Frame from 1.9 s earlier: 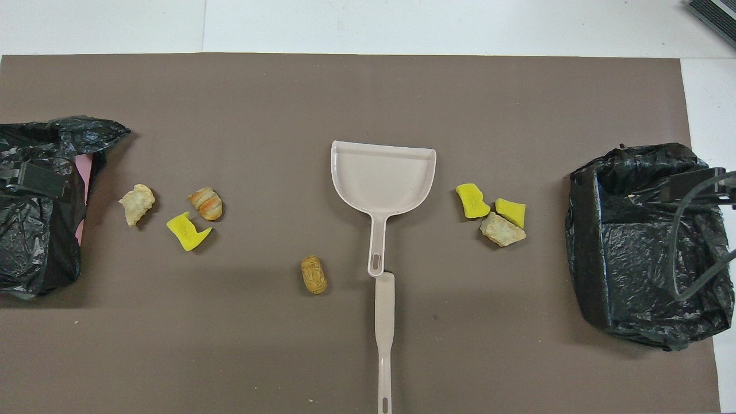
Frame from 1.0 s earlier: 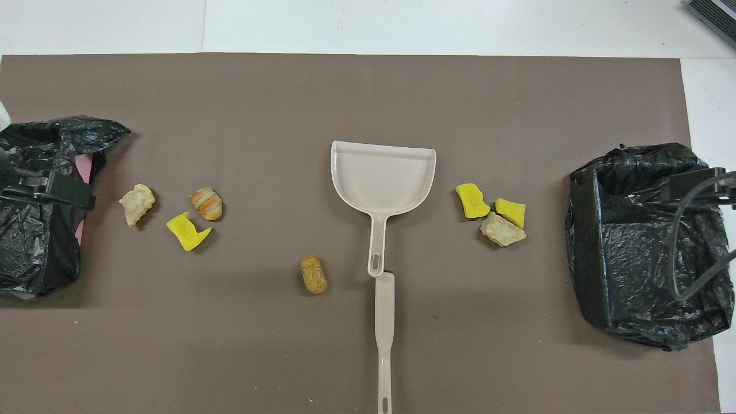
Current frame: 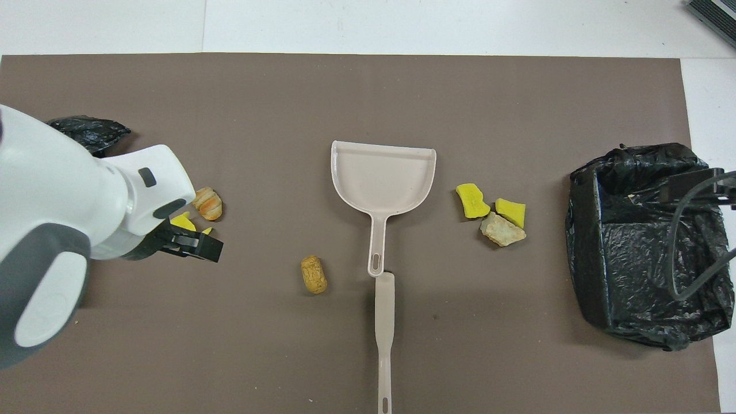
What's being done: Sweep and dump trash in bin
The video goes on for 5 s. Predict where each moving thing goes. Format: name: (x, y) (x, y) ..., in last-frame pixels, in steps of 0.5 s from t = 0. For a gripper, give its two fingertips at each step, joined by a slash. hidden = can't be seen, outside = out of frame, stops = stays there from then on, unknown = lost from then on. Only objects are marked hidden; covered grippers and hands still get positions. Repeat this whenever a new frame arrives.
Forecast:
beige hand brush: (384, 336) (384, 336) (384, 336) (384, 336) (384, 336) (377, 337) (337, 331) (268, 290) (195, 250) (119, 223) (120, 225)
robot's left gripper: (216, 253)/(159, 241) (290, 288)/(237, 275) (367, 319)/(319, 312) (411, 354)/(367, 348) (408, 363)/(367, 357) (380, 361)/(369, 359) (342, 355)/(330, 355) (283, 310)/(270, 311) (201, 265)/(188, 266) (116, 240)/(102, 239) (95, 237)/(82, 235)
robot's right gripper: (735, 199)/(668, 194) (735, 199)/(668, 194) (734, 200)/(667, 194) (734, 200)/(667, 194) (734, 200)/(667, 194) (734, 200)/(667, 195) (733, 200)/(666, 195) (617, 192)/(555, 190) (440, 207)/(392, 202) (397, 235)/(354, 230) (391, 240)/(368, 237)

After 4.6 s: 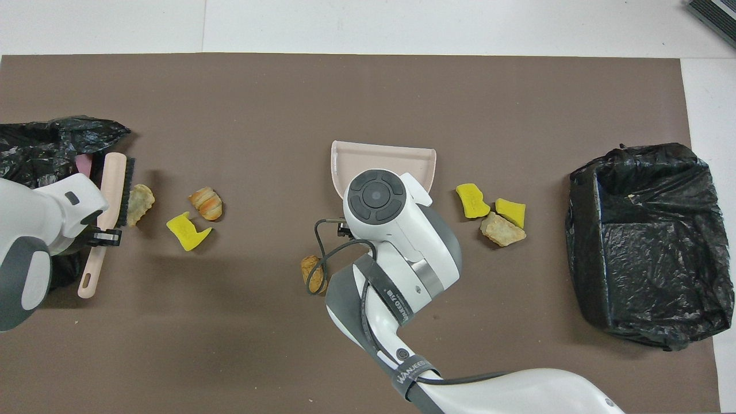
beige dustpan: (382, 191) (385, 183) (388, 175) (398, 224) (397, 276) (384, 292) stops
beige hand brush: (105, 221) (124, 227) (142, 232) (181, 246) (219, 262) (248, 276) (268, 283) (289, 292) (305, 285) (281, 236) (284, 217)
pale bread chunk: (137, 204) (154, 206) (171, 209) (211, 226) (249, 241) (280, 256) (298, 262) (318, 270) (353, 284) (373, 288) (374, 289)
striped croissant piece: (206, 204) (206, 204) (206, 204) (234, 208) (268, 213) (299, 222) (320, 224) (332, 224) (345, 223) stops
L-shaped yellow and green sponge piece: (187, 232) (192, 234) (197, 236) (234, 247) (272, 256) (304, 257) (321, 256) (342, 263) (378, 275) (399, 283) (400, 283)
brown nugget: (313, 275) (313, 275) (313, 275) (313, 275) (313, 275) (324, 273) (331, 279) (345, 289) (366, 306) (373, 315) (374, 315)
robot's left gripper: (104, 239)/(91, 238) (98, 238)/(86, 236) (139, 249)/(127, 245) (182, 266)/(171, 261) (217, 280)/(206, 276) (245, 292)/(234, 288) (270, 301)/(260, 296) (315, 322)/(305, 317) (325, 313)/(315, 308) (276, 254)/(265, 247) (272, 229)/(264, 221)
robot's right gripper: (399, 237)/(357, 233) (388, 240)/(371, 238) (415, 226)/(400, 230) (455, 268)/(444, 280) (464, 289)/(460, 305) (450, 309)/(444, 323) (446, 312)/(440, 326) (446, 312)/(440, 326) (446, 312)/(440, 326) (439, 319)/(431, 332) (439, 319)/(431, 332)

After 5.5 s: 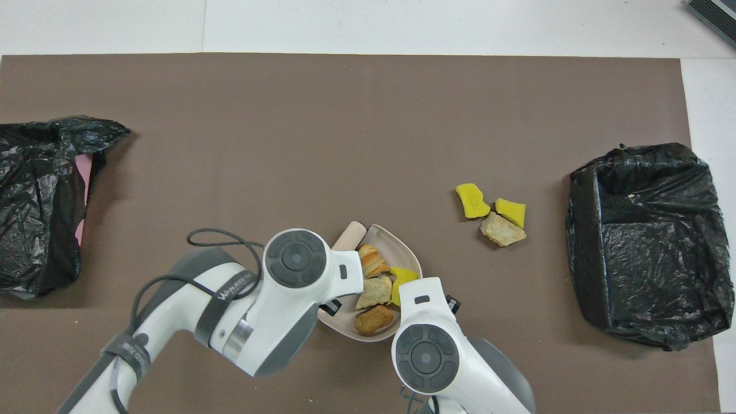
beige dustpan: (381, 292) (381, 292) (386, 274) (388, 271) (519, 211) (653, 226) (678, 253) (697, 273) (699, 271) (710, 264) (700, 261)
beige hand brush: (317, 276) (307, 270) (271, 238) (269, 237) (304, 272) (346, 324) (347, 329) stops
pale bread chunk: (375, 291) (375, 297) (381, 280) (383, 276) (507, 219) (636, 237) (644, 260) (649, 277) stops
striped croissant piece: (371, 261) (373, 267) (379, 250) (382, 246) (503, 185) (626, 202) (638, 226) (647, 244) stops
L-shaped yellow and green sponge piece: (403, 284) (403, 286) (409, 273) (412, 270) (542, 213) (672, 225) (687, 240) (697, 252) (696, 251) (696, 253) (681, 250)
brown nugget: (374, 320) (373, 323) (378, 307) (380, 304) (504, 249) (637, 270) (642, 296) (645, 315) stops
robot's left gripper: (315, 295)/(306, 288) (308, 289)/(297, 283) (269, 255)/(259, 252) (289, 270)/(278, 269) (349, 329)/(337, 329) (358, 345)/(338, 347) (333, 290)/(291, 304) (271, 225)/(228, 238) (194, 186)/(147, 193) (137, 179)/(88, 179) (84, 184)/(27, 182)
robot's right gripper: (439, 319)/(431, 332) (439, 318)/(431, 331) (447, 306)/(438, 319) (550, 252)/(539, 267) (710, 244)/(701, 259) outside outside outside outside outside outside

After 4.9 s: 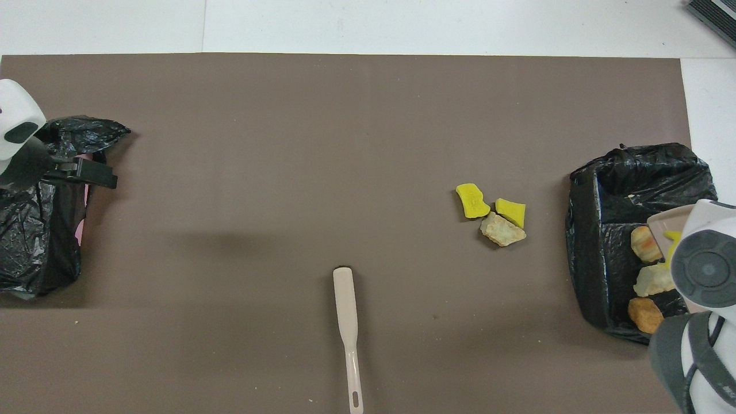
beige dustpan: (701, 259) (696, 269) (697, 293) (669, 290) (520, 221) (412, 180) (358, 158) (347, 158) stops
L-shaped yellow and green sponge piece: (681, 250) hidden (624, 265) hidden (624, 265) stops
robot's left gripper: (98, 183)/(44, 180) (71, 190)/(10, 189) stops
robot's right gripper: outside outside outside outside (595, 273)/(580, 286) (435, 238)/(419, 242) (369, 203)/(354, 204) (360, 202)/(344, 203) (368, 221)/(322, 228) (375, 324)/(327, 337) (382, 369)/(338, 383)

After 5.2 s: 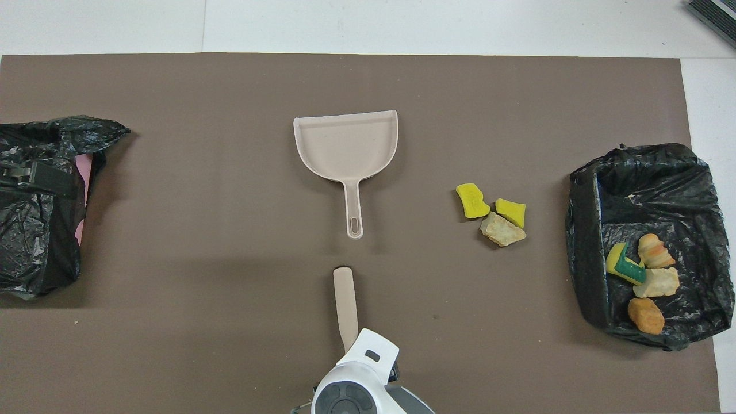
beige hand brush: (347, 334) (347, 334) (347, 334) (365, 328) (484, 289) (531, 259) (575, 211) (551, 221) (519, 236) (518, 237) (509, 246)
curved yellow sponge piece: (471, 200) (471, 200) (471, 200) (471, 200) (471, 200) (471, 200) (471, 200) (468, 200) (458, 200) stops
small yellow sponge wedge: (511, 212) (511, 212) (511, 212) (511, 212) (511, 212) (511, 212) (511, 212) (505, 214) (490, 220) (486, 219) (475, 219)
beige bread chunk: (501, 230) (501, 230) (501, 230) (501, 230) (501, 230) (501, 230) (501, 230) (498, 233) (489, 240) (486, 240) (472, 240)
robot's left gripper: (69, 192)/(8, 192) (69, 192)/(8, 192) (69, 192)/(8, 192) (69, 192)/(8, 192) (69, 192)/(8, 192) (69, 192)/(8, 192) (69, 192)/(8, 192) (69, 192)/(8, 192) (69, 192)/(8, 192) (162, 194)/(104, 182) (284, 184)/(235, 178)
robot's right gripper: (380, 367)/(337, 381) (368, 372)/(341, 380) (360, 374)/(347, 377) (401, 368)/(387, 371) (526, 328)/(511, 332) (597, 276)/(582, 280) (592, 244)/(578, 248) (555, 262)/(543, 266) (541, 264)/(528, 267) (563, 274)/(550, 277) (524, 284)/(512, 287)

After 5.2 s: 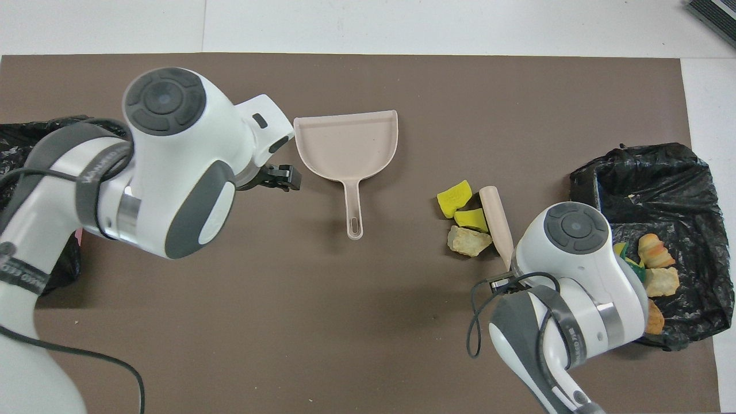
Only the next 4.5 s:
beige dustpan: (347, 159) (347, 159) (347, 159) (337, 150) (306, 162) (287, 194) (308, 217) (322, 226) (325, 230) (331, 230)
beige hand brush: (506, 250) (506, 238) (513, 233) (499, 243) (491, 243) (497, 245) (473, 257) (417, 269) (380, 265) (421, 258)
curved yellow sponge piece: (454, 198) (451, 197) (451, 197) (449, 197) (447, 197) (447, 197) (432, 203) (380, 210) (353, 207) (358, 206)
small yellow sponge wedge: (471, 219) (462, 214) (462, 214) (459, 215) (457, 215) (457, 215) (441, 222) (388, 232) (359, 229) (364, 229)
beige bread chunk: (468, 240) (460, 240) (460, 240) (457, 242) (454, 243) (454, 243) (438, 249) (388, 268) (348, 270) (347, 253)
robot's left gripper: (311, 187)/(264, 182) (364, 200)/(321, 200) (362, 199)/(337, 199) (343, 189)/(328, 188) (269, 200)/(256, 192) (233, 225)/(227, 211) (263, 238)/(261, 224) (270, 241)/(268, 227) (274, 243)/(273, 229) (268, 232)/(267, 218)
robot's right gripper: (517, 282)/(505, 285) (525, 268)/(513, 272) (531, 270)/(518, 273) (516, 278)/(503, 281) (505, 276)/(492, 277) (510, 283)/(497, 285) (469, 300)/(457, 302) (406, 311)/(394, 312) (396, 314)/(383, 316) (470, 291)/(457, 294)

